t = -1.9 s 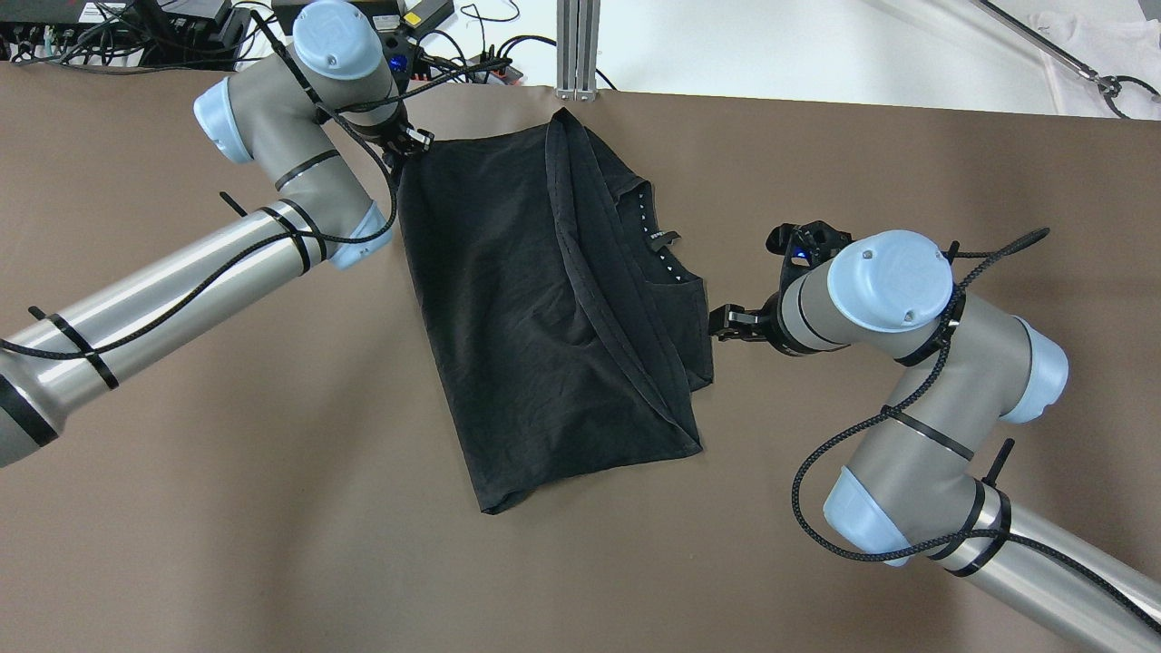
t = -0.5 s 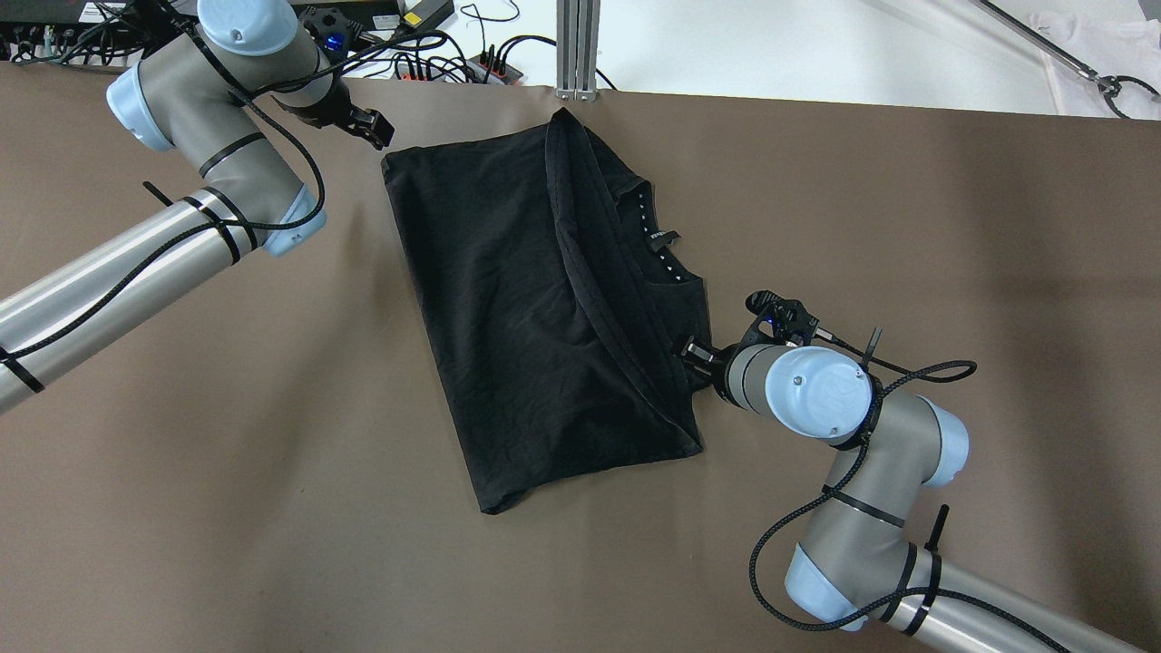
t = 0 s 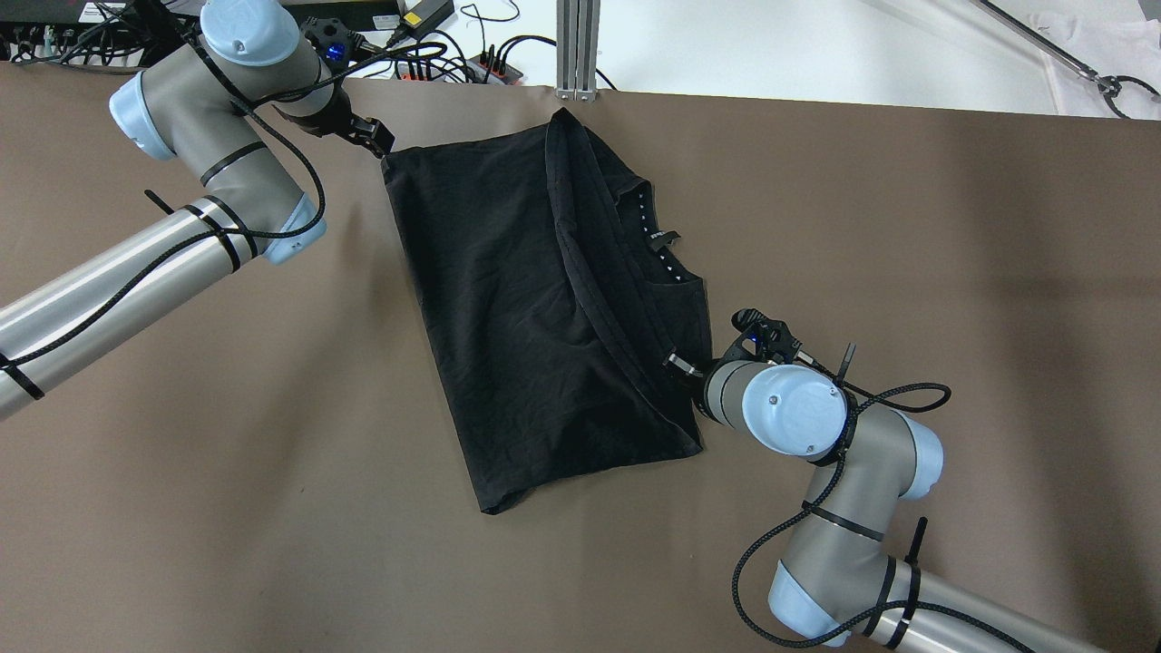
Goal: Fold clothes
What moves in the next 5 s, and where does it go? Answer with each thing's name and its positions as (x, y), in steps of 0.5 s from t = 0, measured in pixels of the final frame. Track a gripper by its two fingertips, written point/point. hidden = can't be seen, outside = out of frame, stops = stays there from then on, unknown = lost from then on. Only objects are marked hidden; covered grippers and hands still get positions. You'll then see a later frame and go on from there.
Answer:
black T-shirt: (548, 305) (548, 306) (548, 323) (549, 342) (548, 359) stops
robot's left gripper: (324, 132)/(379, 152) (323, 133)/(378, 153) (327, 133)/(383, 152) (330, 133)/(386, 152) (331, 134)/(386, 151) (336, 141)/(392, 158) (344, 151)/(400, 167) (345, 151)/(400, 168) (343, 152)/(398, 169) (341, 155)/(397, 171) (335, 161)/(391, 178)
robot's right gripper: (673, 371)/(698, 389) (679, 378)/(680, 379) (687, 398)/(688, 399) (660, 455)/(661, 456) (655, 475)/(657, 477) (637, 450)/(679, 472) (604, 460)/(670, 468) (612, 497)/(656, 486) (607, 520)/(642, 505) (610, 520)/(632, 511) (618, 515)/(618, 515)

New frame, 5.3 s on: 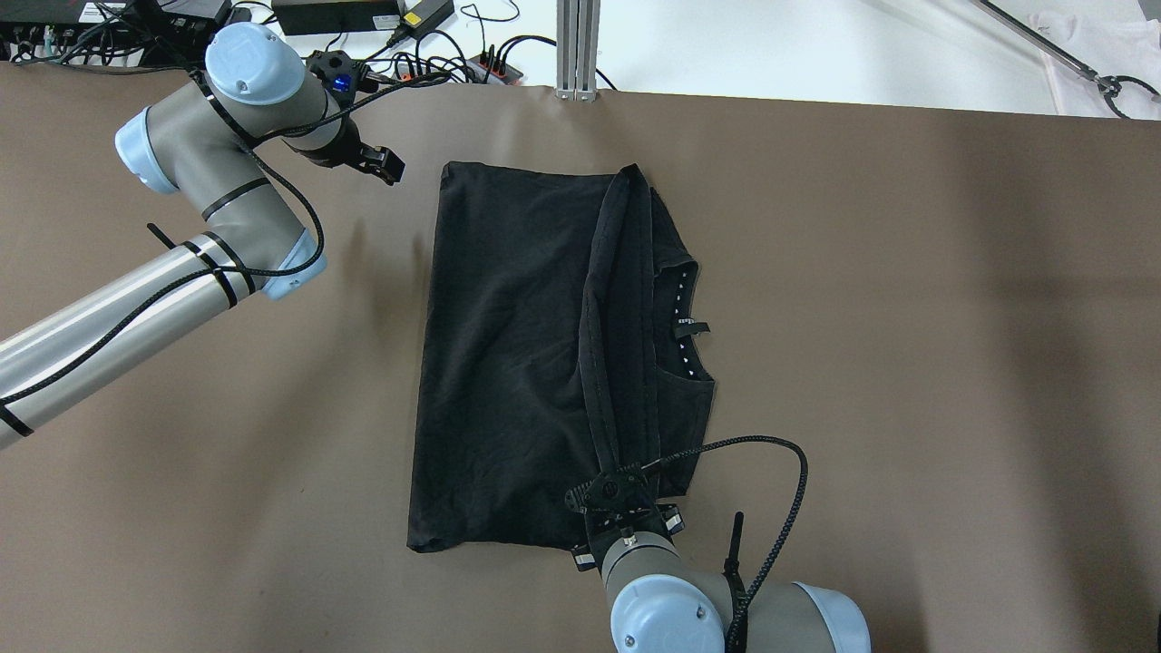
black T-shirt: (548, 361) (549, 362) (570, 377) (570, 377) (570, 377) (570, 377) (570, 377) stops
robot's right gripper: (617, 515)/(617, 514) (651, 520)/(651, 520) (666, 549)/(670, 549) (634, 523)/(687, 517) (616, 458)/(682, 448) (610, 422)/(671, 411) (630, 417)/(688, 404) (669, 384)/(728, 369) (716, 356)/(774, 340) (660, 330)/(722, 319) (586, 288)/(646, 282)

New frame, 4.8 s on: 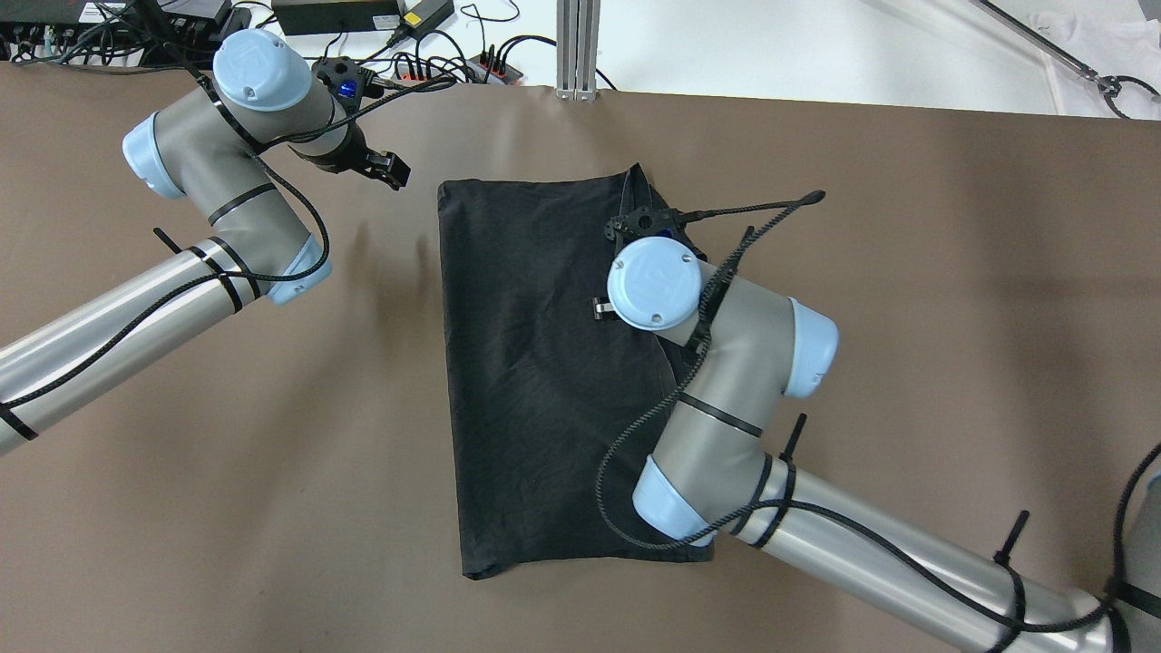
robot's left gripper: (340, 167)/(396, 183) (340, 166)/(396, 182) (340, 166)/(395, 182) (340, 165)/(396, 181) (344, 161)/(400, 177) (340, 168)/(400, 171) (356, 266)/(414, 246) (381, 420)/(436, 389) (430, 556)/(485, 523) (439, 586)/(495, 554) (448, 582)/(497, 554)
robot's right gripper: (611, 305)/(673, 298) (581, 274)/(639, 266) (617, 271)/(671, 257) (678, 250)/(731, 233) (694, 233)/(751, 219) (698, 246)/(762, 249) (671, 292)/(732, 309) (668, 304)/(726, 325) (669, 302)/(728, 322) (676, 303)/(735, 323) (679, 303)/(738, 323)

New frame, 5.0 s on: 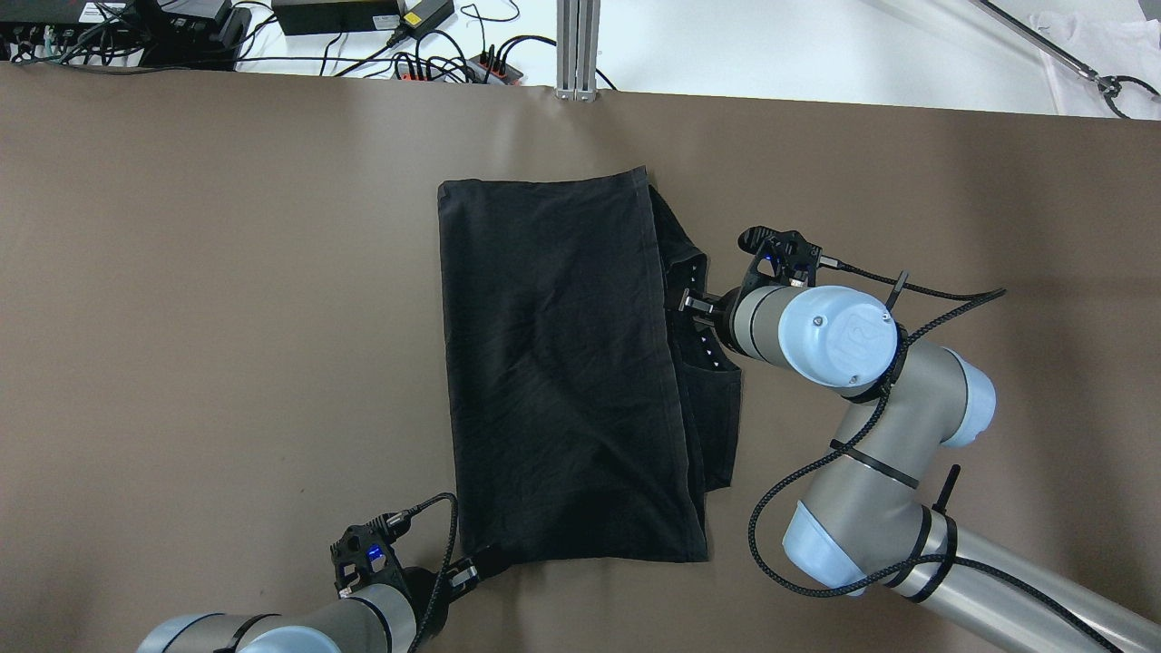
robot's left gripper: (450, 581)/(497, 554) (466, 569)/(492, 554) (467, 562)/(490, 549) (471, 546)/(472, 545) (438, 544)/(439, 544) stops
robot's right gripper: (679, 303)/(738, 323) (683, 304)/(742, 324) (684, 305)/(742, 325) (671, 315)/(729, 334) (650, 359)/(709, 380) (673, 446)/(728, 475) (666, 479)/(718, 510) (648, 477)/(698, 511) stops

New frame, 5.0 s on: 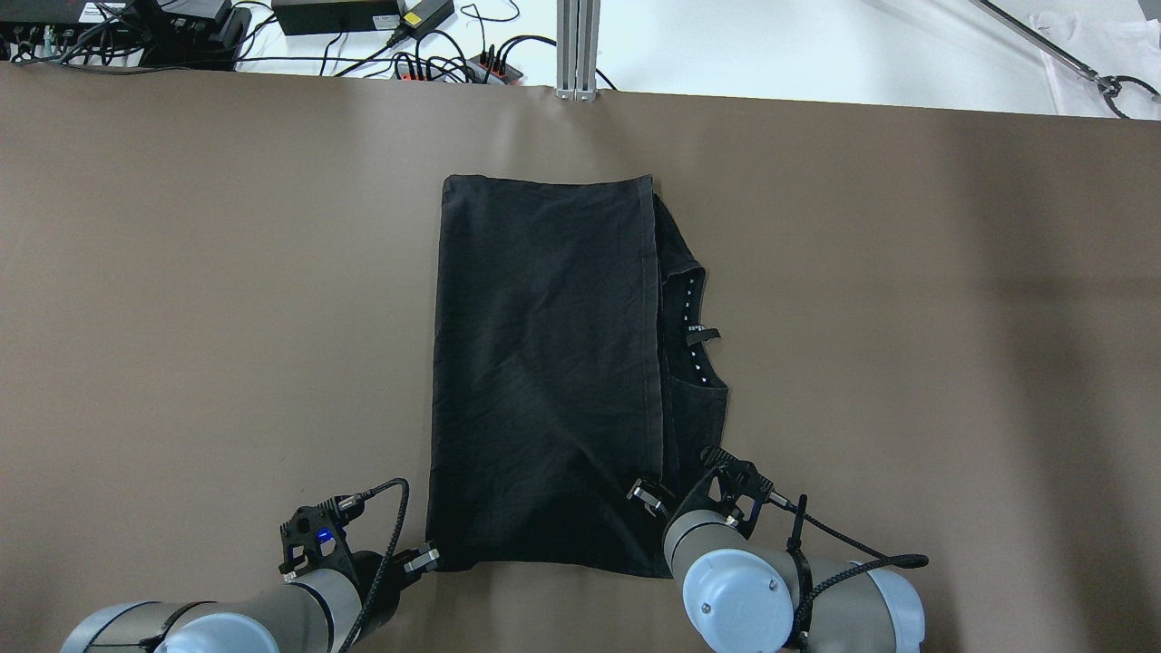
black T-shirt: (568, 377) (568, 377) (567, 377) (566, 382) (570, 414) (571, 384) (574, 346) (575, 335) stops
robot's left gripper: (436, 549)/(437, 549) (436, 549)/(437, 549) (437, 550)/(438, 550) (442, 547)/(443, 547) (436, 548)/(437, 547) (456, 443)/(458, 442) (442, 327)/(444, 326) (450, 260)/(452, 259) (471, 250)/(473, 249) (467, 246)/(482, 242) (439, 247)/(498, 231)
robot's right gripper: (644, 480)/(693, 512) (652, 486)/(671, 500) (657, 485)/(668, 493) (652, 486)/(654, 487) (657, 516)/(659, 518) (670, 434)/(671, 435) (673, 327)/(675, 329) (648, 282)/(650, 283) (657, 276)/(659, 277) (646, 252)/(680, 273) (628, 255)/(675, 292)

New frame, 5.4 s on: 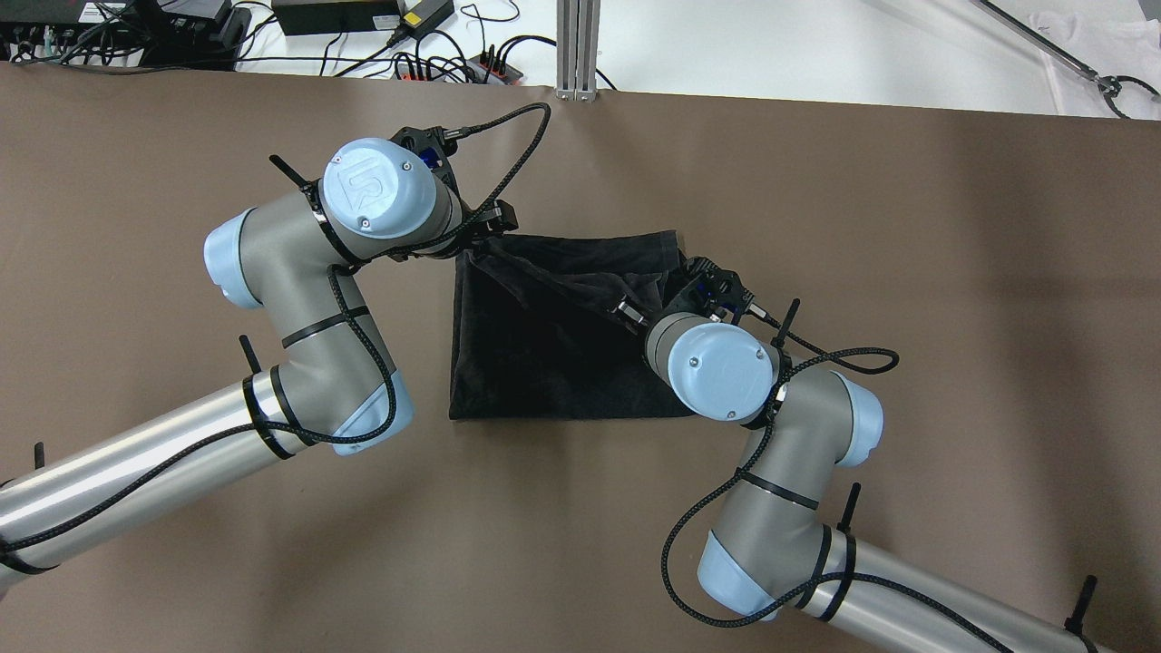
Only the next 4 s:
black T-shirt: (575, 328) (575, 328) (575, 328) (575, 328) (575, 328) (575, 328) (581, 322) (587, 316) (592, 309)
robot's right gripper: (623, 309)/(670, 345) (630, 305)/(645, 320) (633, 285)/(665, 316) (638, 288)/(673, 320) (639, 289)/(659, 308) (645, 294)/(650, 299) (654, 247)/(654, 247) (665, 217)/(665, 217) (651, 184)/(668, 199)

